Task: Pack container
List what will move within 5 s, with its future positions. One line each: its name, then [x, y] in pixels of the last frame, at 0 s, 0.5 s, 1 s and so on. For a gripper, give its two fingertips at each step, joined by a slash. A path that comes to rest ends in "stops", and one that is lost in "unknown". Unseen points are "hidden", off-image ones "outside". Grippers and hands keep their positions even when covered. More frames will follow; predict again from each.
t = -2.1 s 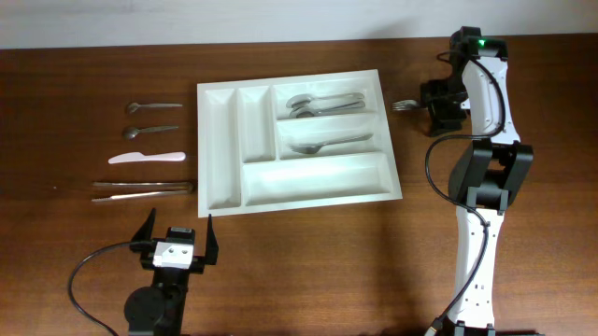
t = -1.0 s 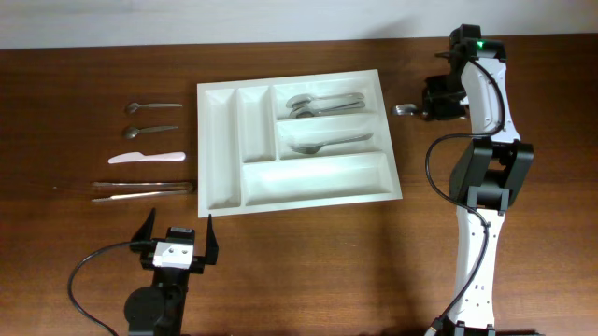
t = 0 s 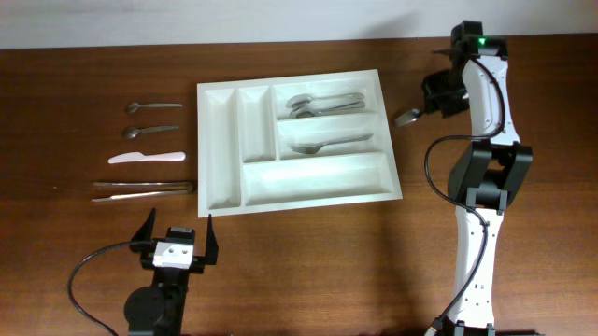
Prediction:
silver fork: [431, 108] [436, 97] [419, 90] [370, 101] [328, 124] [333, 135] [329, 134] stops
robot's right gripper: [428, 111]/[428, 111] [437, 91]/[437, 91] [427, 87]/[427, 87] [361, 96]/[361, 96] [330, 130]/[330, 130] [328, 139]/[328, 139] [326, 134]/[328, 138] [376, 69]/[412, 84] [450, 60]/[497, 66] [472, 72]/[518, 81] [472, 72]/[518, 81]

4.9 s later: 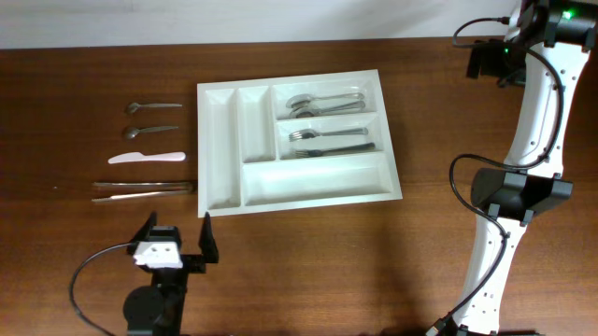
metal tongs: [144, 189] [144, 189] [144, 189] [144, 189] [144, 189] [144, 189] [144, 189] [144, 189] [138, 183] [125, 167] [113, 148]
robot's left gripper: [155, 214]/[205, 214] [106, 227]/[161, 208] [130, 253]/[170, 222] [138, 240]/[167, 203] [122, 192]/[150, 150] [103, 200]/[111, 151] [139, 222]/[144, 181] [144, 211]/[142, 170] [155, 212]/[155, 187] [155, 201]/[155, 200] [116, 156]/[118, 153]

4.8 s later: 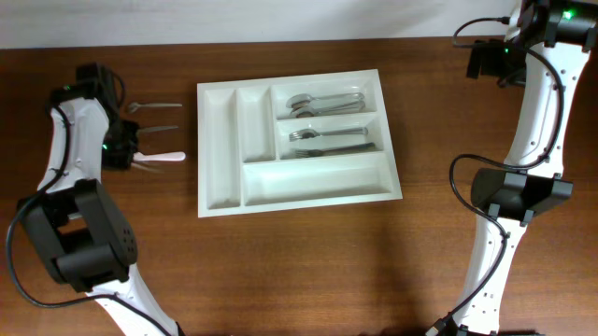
metal tongs: [116, 157] [133, 133] [194, 119] hidden hidden [331, 185] [325, 178] [321, 178] stops
robot's left gripper: [128, 170]/[129, 168] [115, 139]/[118, 136] [224, 113]/[228, 114] [308, 142]/[310, 146] [311, 179]/[312, 183] [326, 188]/[327, 192] [311, 176]/[312, 179] [310, 173]/[312, 184] [310, 155]/[317, 194] [317, 104]/[329, 147] [149, 85]/[198, 83]

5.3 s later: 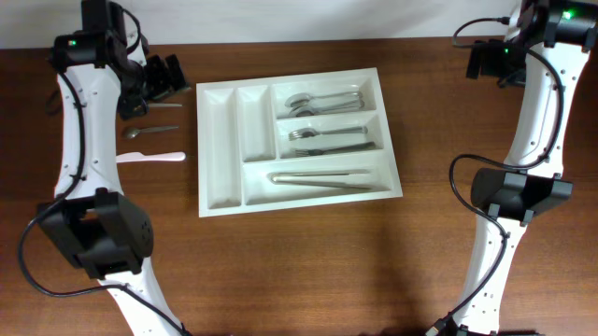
white plastic knife: [147, 158] [147, 158] [147, 158] [148, 153] [149, 147] [150, 142] [151, 137] stops
robot's left gripper: [148, 105]/[188, 85] [121, 156]/[140, 127] [149, 190]/[151, 171] [152, 171]/[153, 150] [154, 177]/[157, 152] [154, 168]/[163, 141] [158, 164]/[169, 136] [154, 153]/[167, 125] [141, 135]/[154, 105] [146, 148]/[156, 117] [151, 155]/[157, 123]

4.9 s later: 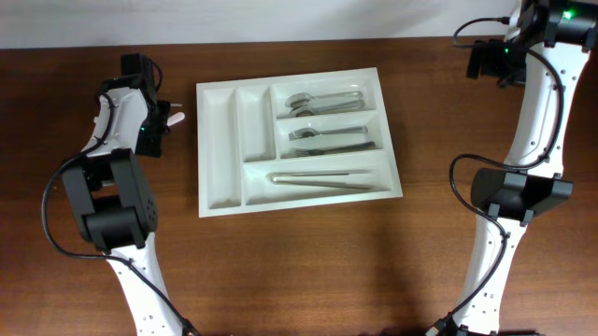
robot's left gripper: [151, 156]/[157, 124] [153, 155]/[156, 123] [156, 151]/[158, 129] [164, 157]/[165, 133] [162, 158]/[160, 133] [151, 154]/[148, 123] [151, 155]/[148, 120] [165, 160]/[155, 130] [158, 152]/[156, 124] [156, 127]/[166, 101] [144, 131]/[166, 112]

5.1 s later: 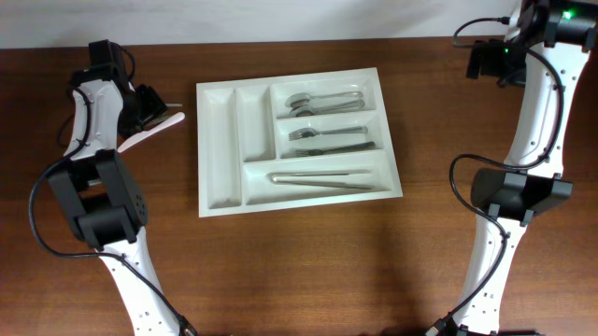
white plastic knife: [151, 133] [151, 133] [151, 133] [154, 140] [155, 146] [155, 146] [154, 145] [152, 138] [150, 126] [188, 114] [213, 108]
small metal spoon: [149, 123] [149, 123] [149, 123] [149, 123] [149, 119] [153, 99] [160, 86] [160, 86] [160, 86] hidden hidden
robot's left gripper: [140, 131]/[162, 114] [137, 136]/[161, 122] [139, 135]/[163, 122] [139, 145]/[162, 133] [148, 159]/[171, 147] [162, 154]/[163, 153] [159, 156]/[161, 154] [154, 142]/[156, 140] [155, 135]/[158, 133] [188, 124]/[191, 123] [213, 116]/[216, 115]

